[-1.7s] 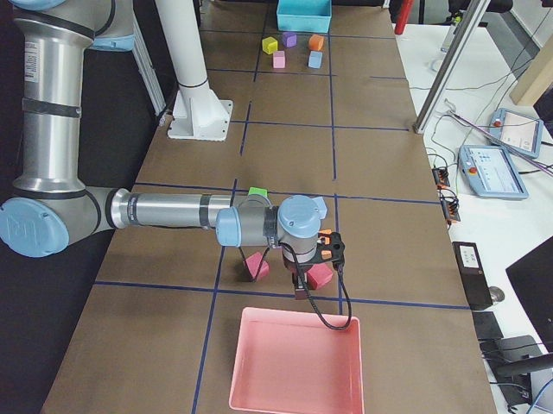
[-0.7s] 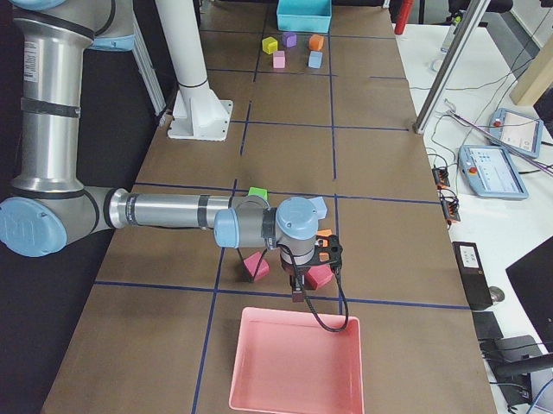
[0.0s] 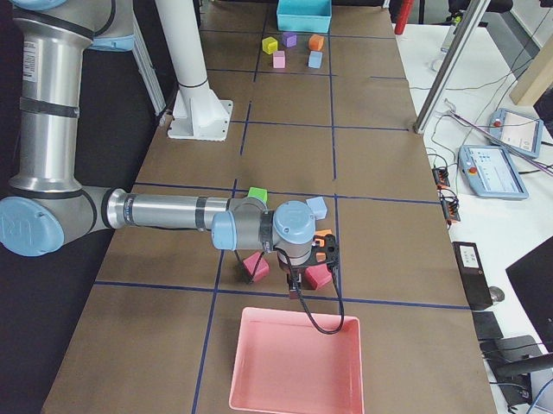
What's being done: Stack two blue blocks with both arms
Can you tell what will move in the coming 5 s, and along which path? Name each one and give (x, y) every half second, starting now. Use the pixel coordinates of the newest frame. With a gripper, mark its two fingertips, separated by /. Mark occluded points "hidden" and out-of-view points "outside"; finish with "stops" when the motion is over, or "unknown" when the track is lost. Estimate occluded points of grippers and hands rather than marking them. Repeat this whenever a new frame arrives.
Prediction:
light blue block: (316, 208) (316, 208) (316, 208) (316, 208) (316, 208) (316, 208) (321, 195) (321, 154) (316, 124) (312, 119) (309, 121)
robot's right gripper: (292, 261)/(294, 291) (294, 252)/(299, 281) (306, 216)/(311, 241) (311, 194)/(317, 216) (312, 192)/(318, 212) (310, 199)/(316, 218) (314, 200)/(318, 211) (319, 152)/(321, 162) (314, 118)/(314, 128) (309, 115)/(307, 124) (307, 119)/(305, 128)

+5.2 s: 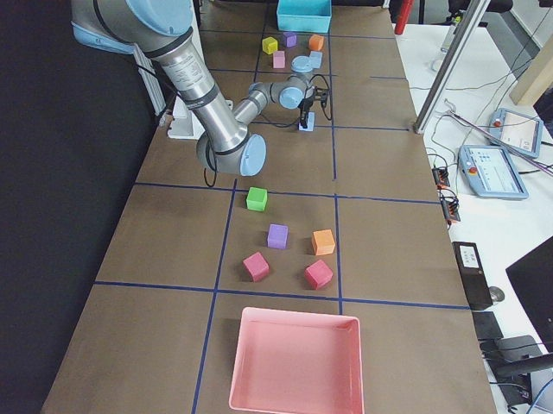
robot's left gripper: outside outside outside outside (311, 9)/(309, 17) (321, 29)/(316, 37) (319, 42)/(314, 51) (316, 48)/(312, 57) (316, 53)/(312, 62) (315, 57)/(311, 65) (315, 57)/(313, 62)
robot's right gripper: (306, 119)/(305, 128) (305, 118)/(304, 129) (307, 108)/(306, 122) (310, 102)/(309, 118) (314, 111)/(314, 129) (312, 136)/(313, 154) (309, 152)/(312, 170) stops

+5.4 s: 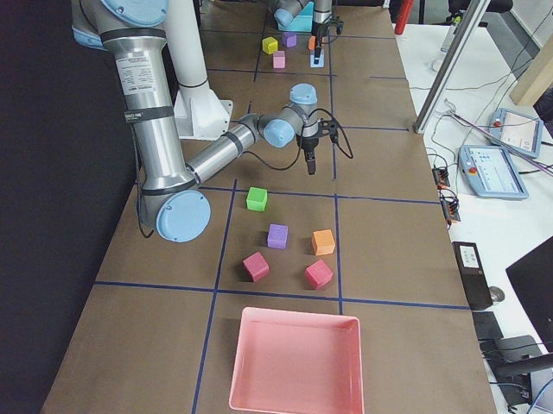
robot's left gripper: (315, 59)/(315, 64) (308, 82)/(307, 88) (310, 99)/(310, 106) (307, 107)/(307, 115) (305, 110)/(305, 117) (305, 110)/(305, 118) (306, 111)/(305, 118) (306, 107)/(306, 119) (309, 100)/(309, 113) (318, 71)/(318, 82) (323, 36)/(321, 47)
robot's right gripper: (309, 156)/(312, 174) (308, 158)/(311, 175) (308, 159)/(311, 176) (308, 160)/(311, 177) (307, 160)/(310, 177) (307, 160)/(310, 177) (306, 160)/(309, 177) (306, 160)/(309, 177) (306, 160)/(309, 177) (307, 159)/(310, 176) (317, 163)/(320, 182)

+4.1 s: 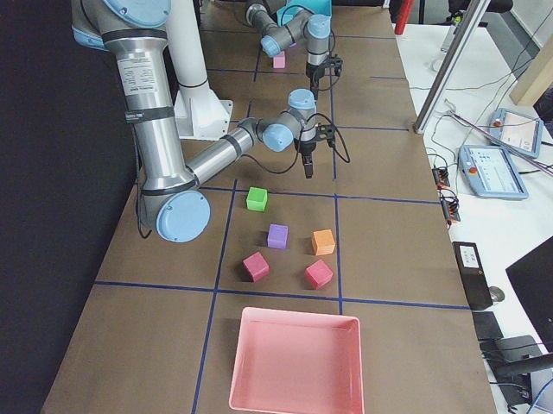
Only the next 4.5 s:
robot's left gripper: (311, 94)/(312, 106) (319, 64)/(319, 75) (325, 28)/(321, 38) outside/(323, 7) outside outside stops
robot's right gripper: (306, 160)/(309, 177) (309, 158)/(312, 176) (319, 168)/(323, 188) (319, 209)/(326, 234) (323, 235)/(330, 263) (321, 235)/(329, 262) (319, 234)/(327, 261) (317, 235)/(325, 261) (316, 235)/(323, 262) (313, 236)/(320, 264)

